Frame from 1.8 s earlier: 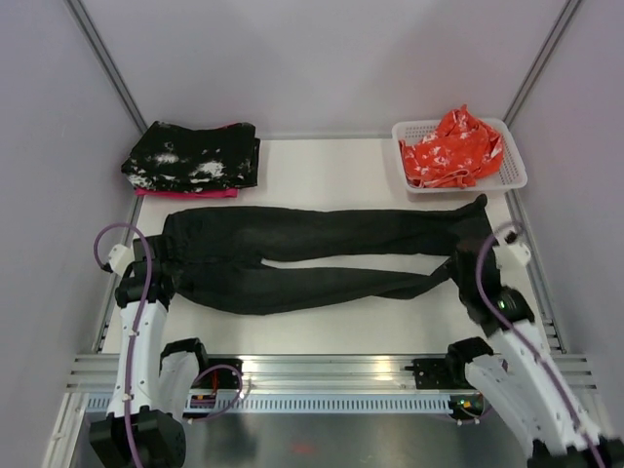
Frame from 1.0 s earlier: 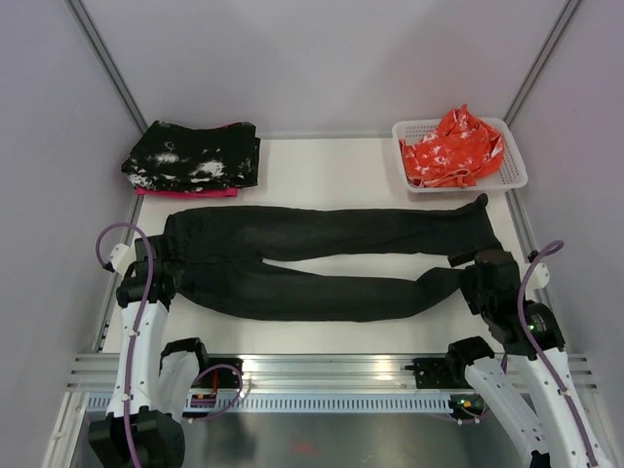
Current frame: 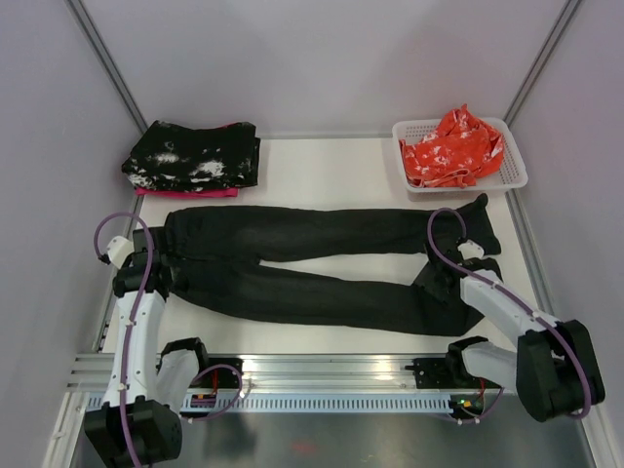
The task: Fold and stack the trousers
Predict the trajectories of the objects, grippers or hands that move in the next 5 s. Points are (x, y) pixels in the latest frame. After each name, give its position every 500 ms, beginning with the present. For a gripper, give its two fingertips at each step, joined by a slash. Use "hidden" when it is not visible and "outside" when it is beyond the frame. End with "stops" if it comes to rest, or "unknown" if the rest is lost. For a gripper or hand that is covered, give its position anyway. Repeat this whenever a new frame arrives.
robot's left gripper: (163, 284)/(163, 284) (156, 293)/(156, 293) (158, 296)/(159, 294) (133, 251)/(158, 225) (201, 259)/(208, 253) (213, 273)/(213, 273) (209, 278)/(209, 278) (204, 283)/(204, 283) (198, 248)/(201, 246) (234, 236)/(234, 236) (267, 221)/(268, 220)
robot's right gripper: (423, 285)/(442, 299) (438, 282)/(438, 282) (442, 279)/(447, 285) (414, 231)/(437, 242) (324, 268)/(337, 260) (303, 289)/(312, 279) (308, 272)/(308, 272) (311, 263)/(312, 263) (354, 209)/(365, 208) (434, 240)/(434, 240) (435, 242)/(435, 242)

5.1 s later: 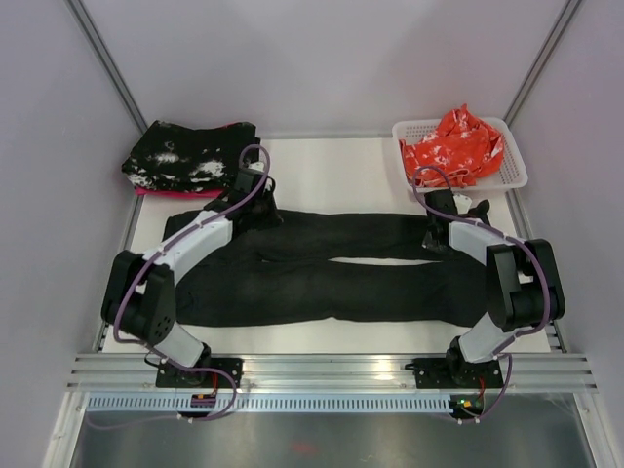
robot's left gripper: (279, 220)/(281, 220) (291, 236)/(291, 236) (286, 242)/(286, 242) (275, 255)/(275, 255) (276, 247)/(276, 247) (277, 247)/(277, 247) (276, 249)/(276, 249) (277, 250)/(277, 250) (277, 248)/(277, 248) (224, 217)/(244, 207) (160, 274)/(175, 241)
robot's right gripper: (437, 249)/(437, 249) (437, 258)/(437, 258) (437, 228)/(437, 228) (441, 228)/(441, 228) (449, 213)/(459, 218) (470, 227)/(476, 232) (475, 218)/(480, 226) (475, 204)/(477, 210) (482, 213)/(483, 215) (490, 185)/(507, 208) (476, 211)/(493, 236)

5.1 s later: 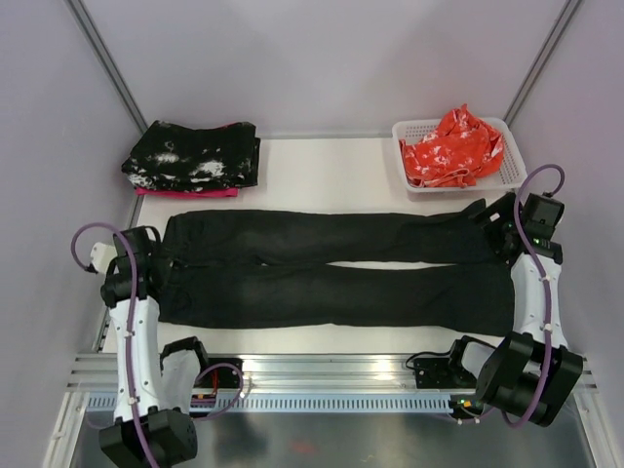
black trousers: (328, 269) (328, 269) (328, 269) (328, 269) (328, 268) (328, 268) (327, 263) (326, 243) (325, 240) (324, 237) (322, 230)
robot's left gripper: (158, 290)/(169, 256) (161, 328)/(164, 297) (169, 323)/(170, 309) (170, 312)/(170, 311) (170, 311)/(170, 310) (169, 310)/(170, 308) (165, 303)/(166, 301) (153, 262)/(153, 260) (160, 235)/(160, 233) (164, 228)/(165, 227) (165, 224)/(165, 223)
robot's right gripper: (471, 217)/(488, 241) (465, 223)/(480, 249) (480, 254)/(493, 285) (483, 294)/(492, 326) (478, 306)/(484, 336) (476, 309)/(482, 334) (479, 315)/(479, 315) (489, 246)/(489, 246) (475, 241)/(475, 241) (468, 227)/(468, 227) (464, 216)/(464, 216)

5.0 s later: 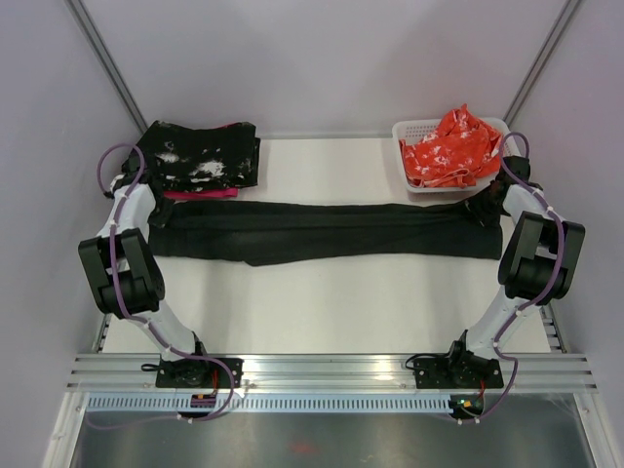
black trousers: (322, 230) (320, 229) (320, 229) (320, 229) (320, 236) (322, 252) (322, 257) (324, 257) (325, 256) (323, 251) (321, 249)
robot's left gripper: (164, 224)/(165, 222) (133, 218)/(153, 192) (197, 218)/(199, 217) (229, 234)/(229, 234) (231, 251)/(231, 251) (226, 271)/(226, 271) (228, 249)/(250, 230) (249, 250)/(262, 233) (257, 229)/(257, 229) stops
robot's right gripper: (464, 216)/(464, 216) (478, 186)/(495, 204) (432, 209)/(434, 210) (407, 239)/(407, 239) (409, 239)/(409, 239) (421, 271)/(421, 271) (394, 222)/(411, 233) (371, 233)/(383, 249) (372, 239)/(379, 248) (371, 225)/(382, 236) (402, 242)/(413, 255)

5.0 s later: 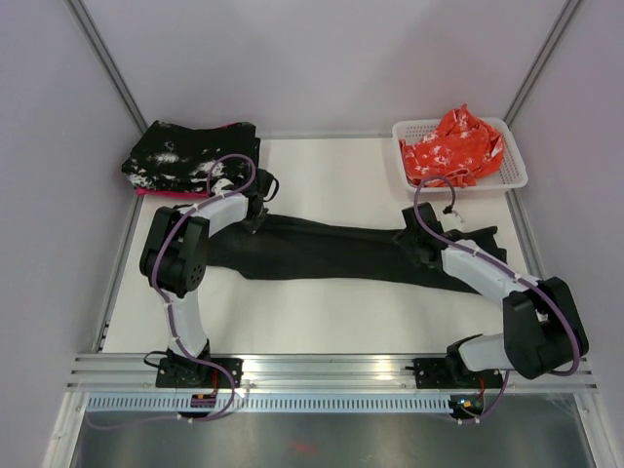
robot's left gripper: (255, 225)/(255, 225) (255, 225)/(255, 225) (254, 225)/(254, 225) (252, 223)/(252, 223) (229, 203)/(256, 187) (242, 234)/(250, 231) (270, 223)/(270, 223) (276, 211)/(276, 211) (220, 208)/(243, 197) (190, 236)/(205, 223) (191, 269)/(202, 252)
robot's right gripper: (399, 242)/(410, 255) (434, 250)/(440, 258) (445, 233)/(445, 233) (441, 225)/(446, 229) (421, 202)/(444, 212) (422, 232)/(443, 240) (442, 249)/(454, 255) (442, 237)/(451, 243) (433, 231)/(446, 239) (423, 230)/(438, 238) (443, 248)/(459, 262)

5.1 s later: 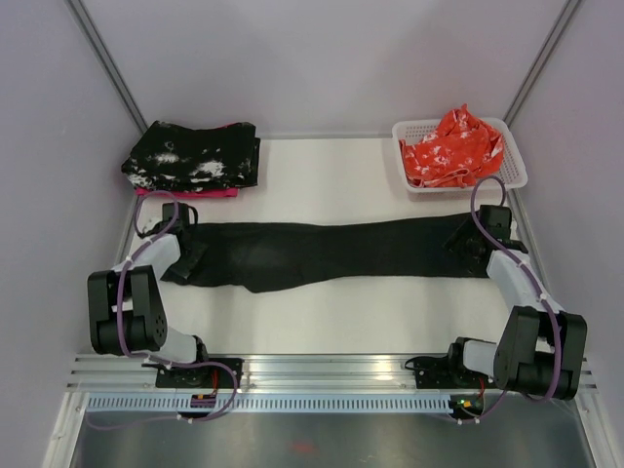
black trousers: (322, 253) (324, 254) (324, 254) (324, 254) (324, 253) (318, 252) (307, 252) (294, 254) (280, 256) (276, 254) (272, 254)
robot's left gripper: (191, 272)/(202, 255) (202, 251)/(229, 233) (217, 225)/(248, 217) (219, 226)/(250, 219) (225, 234)/(255, 228) (221, 237)/(252, 231) (178, 237)/(206, 220) (173, 259)/(198, 237) (174, 262)/(199, 240) (178, 265)/(202, 244) (180, 267)/(203, 245)
robot's right gripper: (444, 248)/(461, 263) (446, 246)/(462, 259) (478, 229)/(506, 245) (479, 240)/(508, 252) (492, 243)/(521, 255) (490, 234)/(491, 234) (468, 218)/(468, 218) (355, 216)/(355, 216) (313, 226)/(313, 226) (294, 234)/(294, 234) (275, 238)/(275, 238)

